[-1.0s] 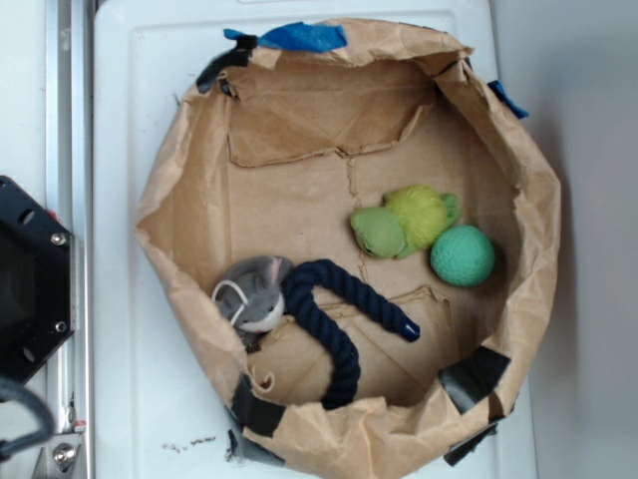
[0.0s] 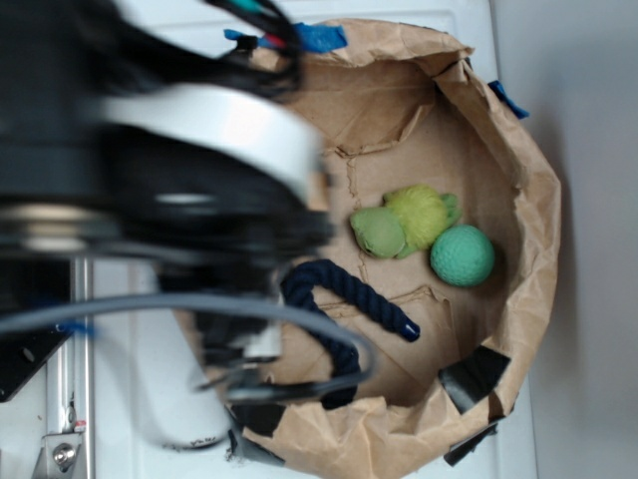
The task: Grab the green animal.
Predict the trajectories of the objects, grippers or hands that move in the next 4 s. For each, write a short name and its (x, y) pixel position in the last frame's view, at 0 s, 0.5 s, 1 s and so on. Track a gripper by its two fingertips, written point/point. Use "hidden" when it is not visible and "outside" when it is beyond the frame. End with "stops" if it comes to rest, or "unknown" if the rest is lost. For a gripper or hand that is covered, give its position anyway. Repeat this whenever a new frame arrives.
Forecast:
green plush turtle: (404, 222) hidden hidden (411, 218) (422, 221) (386, 213) (350, 206) (324, 200) (338, 202)
robot's right gripper: (271, 206)/(267, 332) (368, 222)/(358, 323) (395, 227)/(397, 317) (408, 213)/(423, 296) (419, 221)/(432, 284) (391, 215)/(400, 274) (323, 206)/(330, 285) (332, 196)/(340, 283) (333, 200)/(341, 289)

